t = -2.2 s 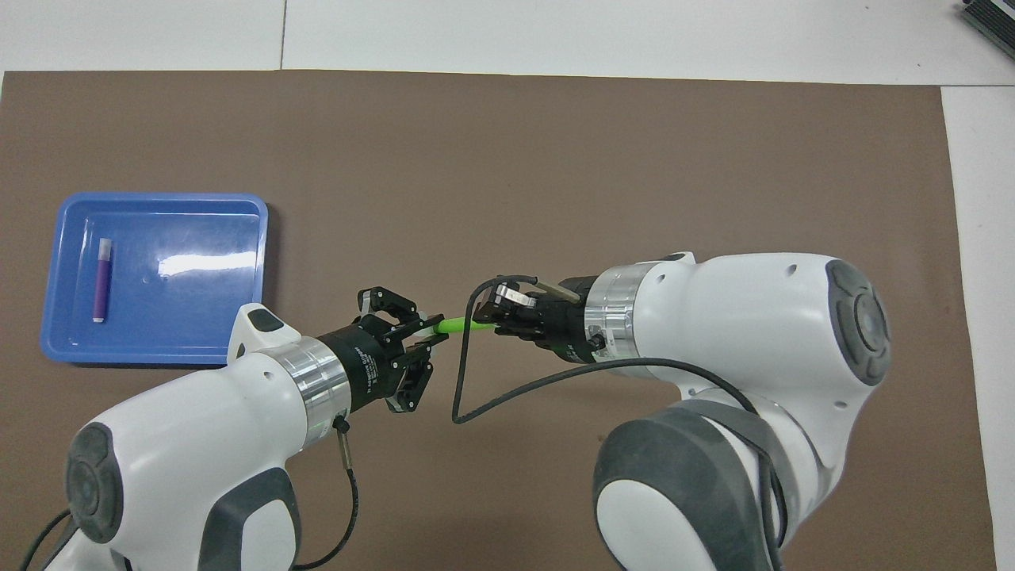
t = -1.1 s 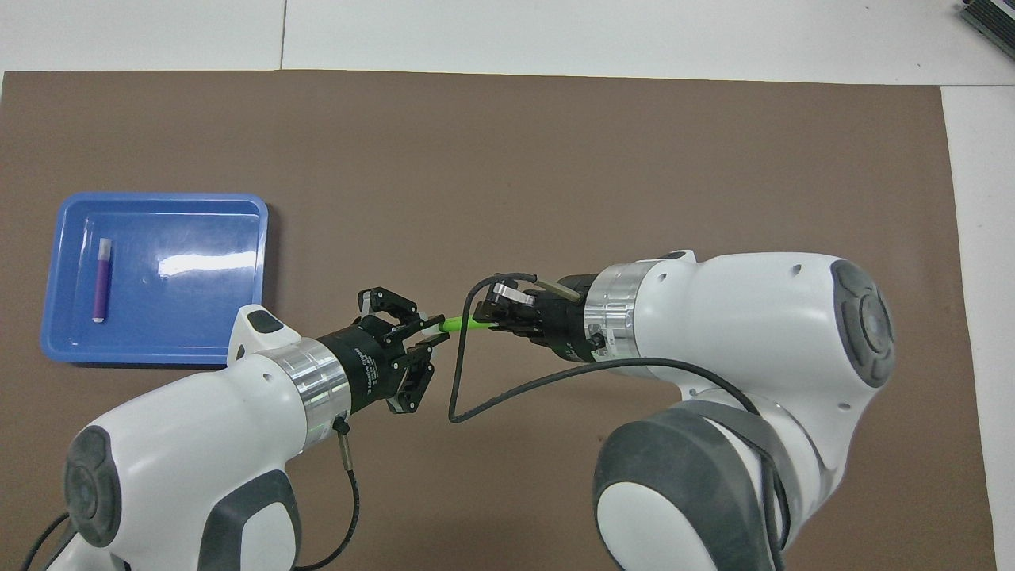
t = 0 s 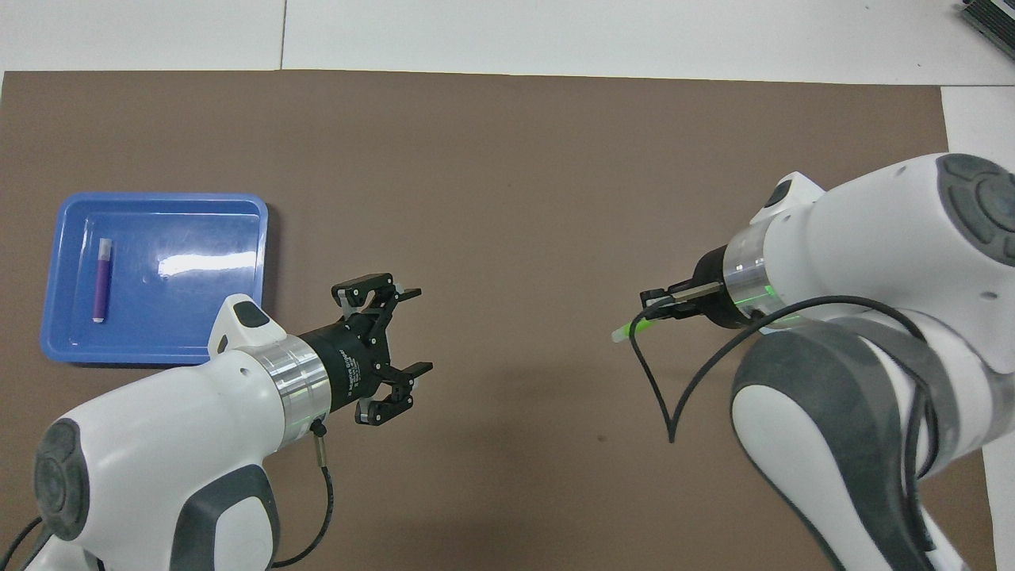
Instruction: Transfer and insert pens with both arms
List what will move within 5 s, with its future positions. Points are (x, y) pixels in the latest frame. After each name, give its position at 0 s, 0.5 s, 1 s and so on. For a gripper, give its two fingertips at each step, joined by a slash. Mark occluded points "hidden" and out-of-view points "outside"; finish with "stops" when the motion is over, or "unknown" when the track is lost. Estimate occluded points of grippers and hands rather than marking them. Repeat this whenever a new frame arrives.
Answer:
green pen: (642, 325) (781, 321) (820, 296) (808, 296) (794, 301) (785, 303) hidden hidden hidden hidden hidden
robot's left gripper: (415, 290)/(430, 358) (338, 310)/(322, 369) (220, 346)/(184, 382) (158, 372)/(108, 385) (122, 358)/(72, 362) (113, 329)/(69, 332) (108, 300)/(65, 303) (103, 279)/(62, 280) (105, 264)/(65, 265) (108, 249)/(68, 250) (120, 245)/(81, 244)
robot's right gripper: (653, 310)/(639, 312) (806, 300)/(794, 309) (826, 273)/(815, 283) (840, 283)/(831, 293) (856, 273)/(824, 311) (806, 287)/(751, 324) (718, 310)/(657, 318) (706, 319)/(646, 309) (690, 331)/(630, 313) (670, 339)/(608, 324) (670, 339)/(609, 324)

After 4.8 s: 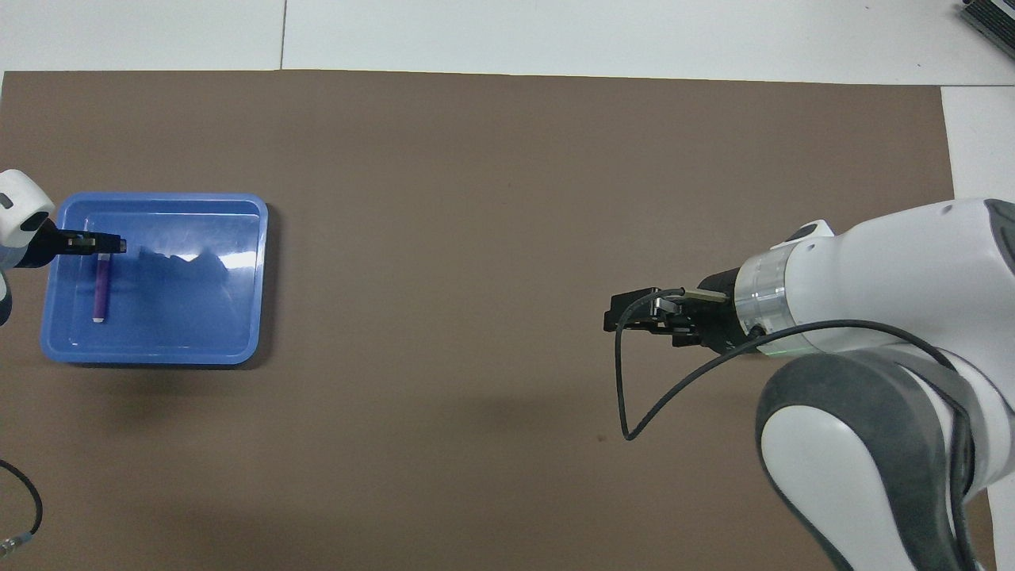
purple pen: (103, 281) (103, 281) (103, 281) (103, 281) (100, 281) (97, 283) (104, 281) (114, 269) (127, 255) (148, 245) (227, 270)
robot's left gripper: (119, 244)/(80, 244) (119, 245)/(80, 245) (114, 246)/(86, 247) (106, 247)/(96, 247) (106, 248)/(96, 248) (101, 247)/(92, 248) (101, 247)/(92, 250) (106, 230)/(99, 237) (111, 216)/(109, 226) (154, 233)/(153, 245) (210, 253)/(211, 264)
robot's right gripper: (670, 339)/(609, 324) (671, 339)/(610, 324) (671, 339)/(610, 324) (671, 339)/(610, 324) (671, 339)/(610, 324) (671, 339)/(610, 324) (671, 339)/(610, 324) (671, 339)/(610, 324) (671, 339)/(610, 324) (671, 339)/(610, 324) (646, 331)/(587, 308)

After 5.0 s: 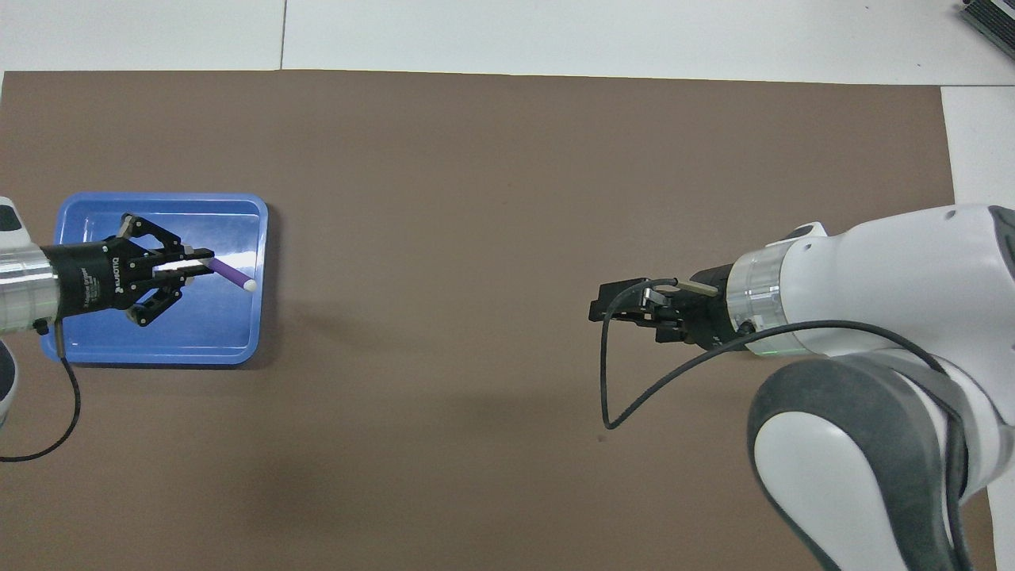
purple pen: (222, 270) (298, 268) (368, 288) (412, 312) (435, 324) stops
robot's left gripper: (205, 251)/(205, 262) (275, 258)/(277, 271) (338, 278)/(341, 290) (388, 302)/(391, 315) (408, 313)/(411, 326) stops
robot's right gripper: (651, 333)/(592, 311) (583, 316)/(528, 283) (529, 299)/(479, 260) (486, 294)/(440, 249) (464, 316)/(413, 276) (457, 325)/(415, 298) (449, 322)/(425, 308) (447, 317)/(436, 311) stops

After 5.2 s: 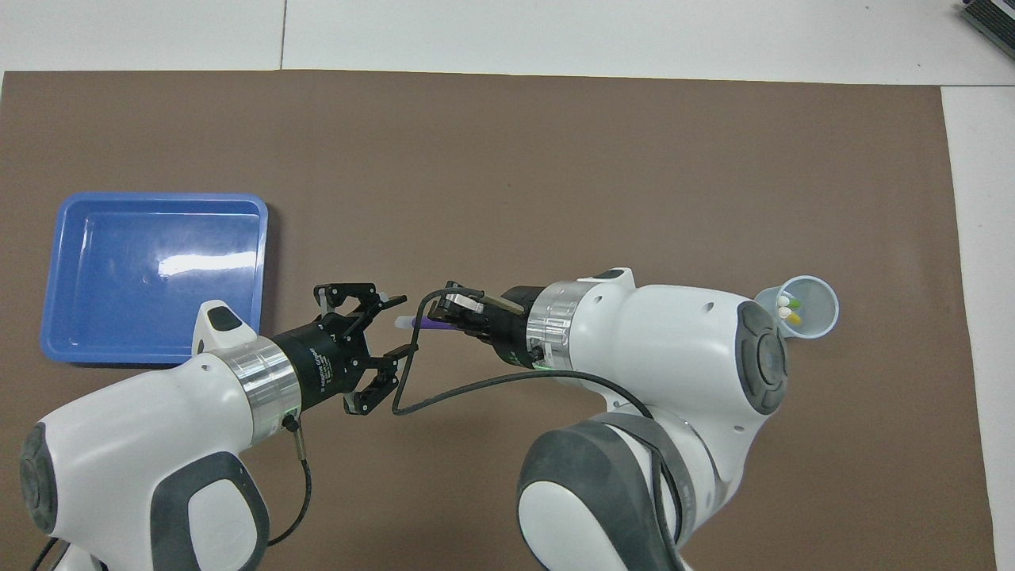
purple pen: (435, 324) (461, 324) (557, 327) (754, 334) (839, 320) (839, 308) (822, 305) (803, 310) stops
robot's left gripper: (399, 297)/(410, 341) (394, 291)/(409, 349) (393, 295)/(400, 359) (359, 349)/(331, 399) (298, 383)/(251, 411) (208, 379)/(146, 393) (144, 332)/(67, 340) (88, 309)/(4, 314) (89, 297)/(5, 301) (87, 293)/(2, 296) (104, 292)/(20, 293)
robot's right gripper: (447, 317)/(436, 311) (477, 318)/(465, 313) (597, 317)/(585, 318) (776, 323)/(765, 330) (861, 302)/(851, 311) (858, 287)/(848, 295) (824, 296)/(814, 303) (830, 296)/(807, 312) (867, 284)/(818, 318) (881, 303)/(828, 339) (866, 304)/(813, 341)

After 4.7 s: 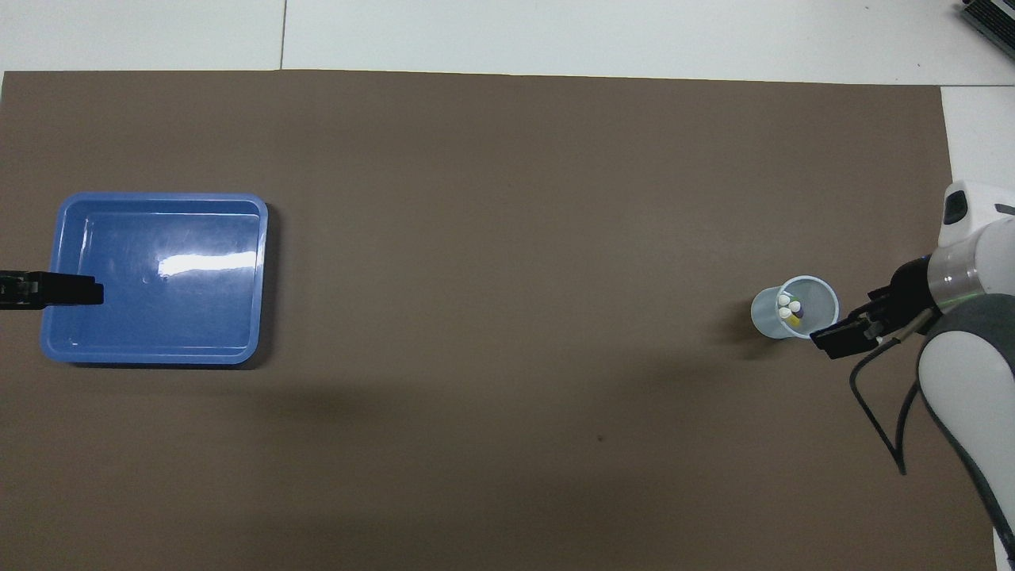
robot's left gripper: (90, 292)/(5, 296) (99, 292)/(15, 294) (102, 270)/(18, 271) (115, 260)/(32, 259) (87, 241)/outside (85, 252)/outside (84, 251)/outside (82, 250)/outside (85, 249)/outside stops
robot's right gripper: (868, 305)/(814, 342) (871, 304)/(811, 334) (866, 272)/(798, 293) stops

